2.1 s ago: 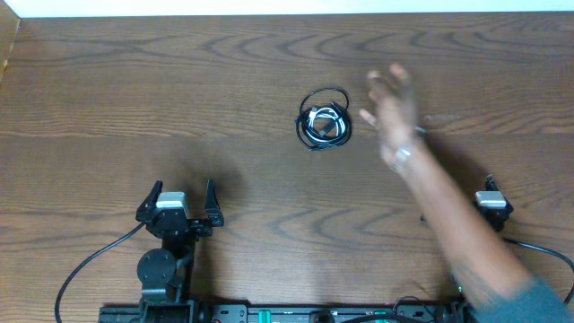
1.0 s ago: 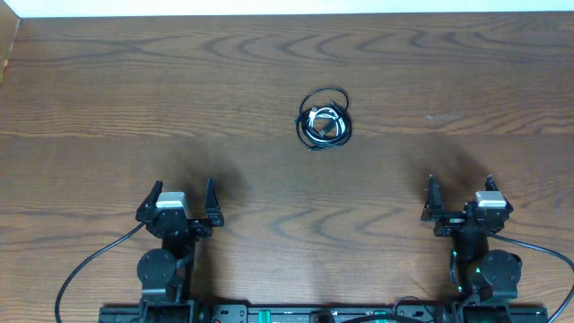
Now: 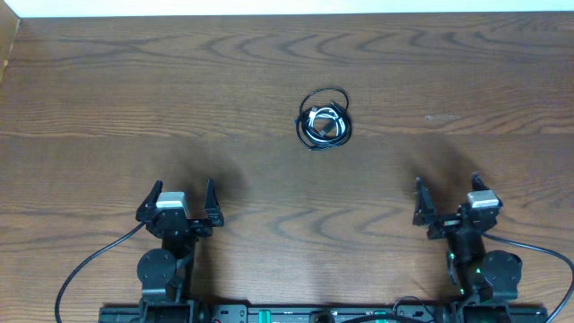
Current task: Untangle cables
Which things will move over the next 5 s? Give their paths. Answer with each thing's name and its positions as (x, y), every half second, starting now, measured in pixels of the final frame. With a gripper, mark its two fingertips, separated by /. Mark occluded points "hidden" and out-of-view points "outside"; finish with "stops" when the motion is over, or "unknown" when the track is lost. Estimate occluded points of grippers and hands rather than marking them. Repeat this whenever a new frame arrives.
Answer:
white cable: (325, 125) (325, 125) (325, 125) (325, 125) (325, 125) (325, 125) (321, 120) (312, 110) (321, 107) (324, 107) (318, 115)
black cable: (325, 127) (325, 127) (325, 127) (325, 127) (325, 127) (325, 127) (321, 120) (313, 109) (320, 107) (323, 104) (319, 113)
robot's left gripper: (163, 183)/(210, 182) (163, 183)/(210, 182) (163, 174)/(210, 174) (201, 151)/(243, 146) (241, 158)/(269, 138) (242, 162)/(271, 142) (242, 162)/(271, 142) (267, 148)/(294, 132) (285, 136)/(299, 129) (285, 127)/(310, 112) (300, 123)/(303, 122)
robot's right gripper: (417, 184)/(465, 177) (455, 166)/(524, 152) (410, 133)/(459, 112) (374, 131)/(413, 130) (341, 115)/(366, 120) (340, 129)/(354, 134) (333, 124)/(333, 124) (328, 99)/(328, 99) (330, 92)/(330, 92) (335, 89)/(335, 89) (327, 88)/(327, 88)

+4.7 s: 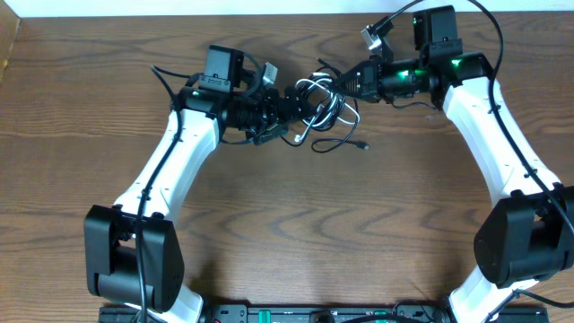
white cable: (323, 106) (315, 121) (300, 126) (325, 154) (337, 167) (339, 165) (352, 141) (346, 117) (344, 104) (349, 118) (349, 130)
black cable: (326, 112) (324, 122) (313, 133) (325, 161) (330, 174) (334, 170) (341, 132) (333, 100) (348, 71) (362, 64) (362, 72)
black cable: (323, 103) (317, 119) (303, 126) (322, 154) (331, 168) (333, 166) (346, 143) (339, 117) (349, 108) (364, 128) (365, 141)
robot's left gripper: (289, 128)/(316, 112) (292, 127)/(294, 126) (277, 129)/(278, 128) (284, 125)/(286, 124) (264, 142)/(288, 131) (262, 143)/(286, 132) stops
robot's right gripper: (331, 86)/(331, 86) (327, 85)/(327, 85) (350, 46)/(350, 46) (339, 98)/(359, 109) (337, 132)/(366, 136) (333, 128)/(333, 128) (332, 54)/(332, 54) (338, 54)/(338, 54) outside outside outside

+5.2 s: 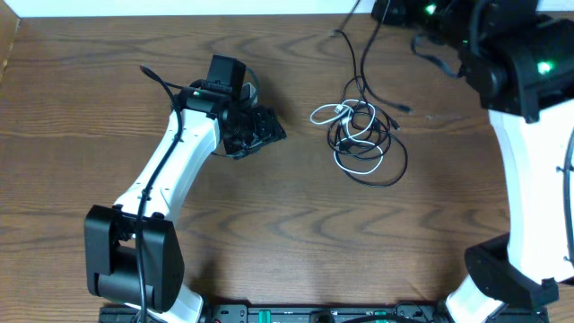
white cable: (350, 131) (350, 132) (350, 132) (350, 132) (350, 132) (350, 132) (350, 132) (341, 127) (315, 97) (310, 86) (328, 105)
black cable: (363, 74) (352, 77) (347, 80) (344, 85) (342, 88) (342, 88) (342, 88) (353, 96) (342, 70) (331, 76) (335, 85)
black cable: (366, 142) (366, 143) (366, 143) (366, 143) (366, 143) (366, 143) (366, 143) (361, 140) (329, 120) (291, 104) (309, 112)
robot's left gripper: (259, 146)/(284, 135) (271, 137)/(294, 125) (280, 116)/(288, 89) (291, 106)/(294, 74) (310, 108)/(312, 88) (304, 105)/(307, 88) (303, 96)/(303, 94) (321, 40)/(321, 38) outside outside outside
robot's right gripper: outside (357, 19)/(357, 19) (340, 29)/(340, 29) (314, 43)/(314, 43) (312, 43)/(312, 43) (313, 45)/(313, 45) (313, 46)/(313, 46) (379, 37)/(422, 31) (396, 55)/(446, 56) (356, 52)/(396, 58) (351, 106)/(362, 109)

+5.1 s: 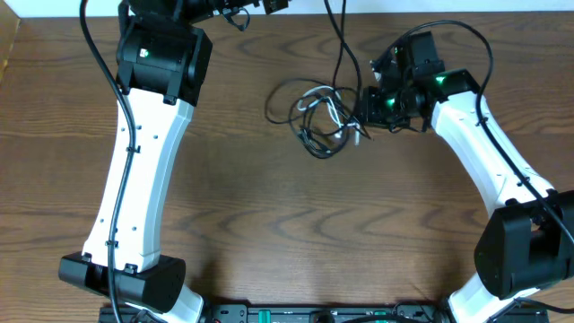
white cable: (332, 109) (325, 98) (334, 102) (336, 116) (337, 122) stops
black cable: (335, 87) (333, 83) (336, 83) (281, 59) (263, 56) (230, 51) (212, 38) (224, 36) (176, 52) (130, 76) (136, 82)
black cable: (313, 114) (308, 108) (315, 111) (323, 114) (326, 118) stops
robot's left gripper: outside outside outside outside outside outside outside outside (43, 20)/(63, 11) (45, 64)/(83, 44) (74, 110)/(107, 81)
robot's right gripper: (352, 115)/(358, 116) (345, 92)/(367, 93) (351, 106)/(351, 106) (367, 124)/(367, 124) (345, 130)/(379, 133) (342, 131)/(381, 134) (344, 133)/(383, 137) (355, 141)/(394, 147) (358, 151)/(397, 157) stops

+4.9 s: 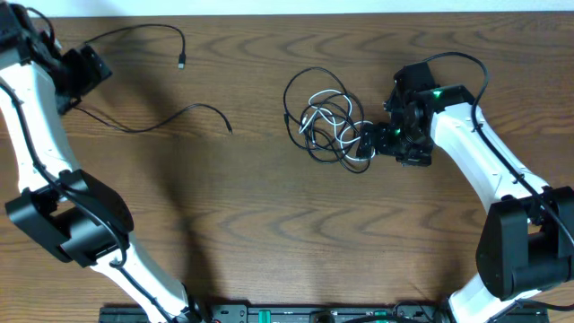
black cable: (136, 82) (136, 82) (133, 69) (121, 50) (114, 56) (114, 56) (116, 54) (119, 52) (119, 56) (119, 61) (119, 61)
robot's left gripper: (72, 103)/(107, 76) (94, 142)/(114, 117) (102, 110)/(102, 109) (62, 73)/(67, 36) (82, 112)/(103, 88) (56, 121)/(74, 99) (78, 95)/(79, 93) (67, 66)/(81, 36) (29, 29)/outside (180, 91)/(211, 67) (286, 151)/(325, 141)
robot's right gripper: (358, 153)/(398, 160) (357, 152)/(397, 158) (357, 151)/(396, 158) (354, 152)/(393, 159) (349, 154)/(388, 161) (344, 156)/(383, 161) (344, 158)/(383, 163) (346, 164)/(386, 170) (358, 148)/(397, 158) (359, 134)/(396, 141) (378, 127)/(416, 138)

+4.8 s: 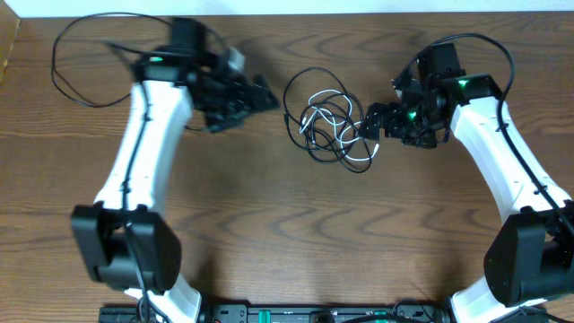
white cable: (337, 124) (337, 124) (340, 127) (345, 146) (354, 174) (345, 174) (310, 167) (263, 163) (254, 165) (254, 167) (315, 134)
black cable: (326, 121) (326, 121) (331, 124) (336, 137) (342, 157) (326, 154) (279, 136) (234, 129) (233, 132) (234, 131) (281, 101)
robot's left gripper: (246, 121)/(281, 107) (311, 165)/(346, 159) (340, 160)/(353, 159) (356, 147)/(358, 147) (382, 95)/(384, 95) (298, 22)/(300, 21) outside outside outside outside outside
robot's right gripper: (361, 131)/(399, 139) (384, 125)/(422, 138) (384, 128)/(422, 141) (384, 131)/(422, 144) (342, 128)/(376, 131) (357, 146)/(385, 147) (389, 145)/(412, 151) (383, 136)/(411, 145) (306, 137)/(335, 136) (245, 175)/(271, 167) (288, 171)/(288, 171)

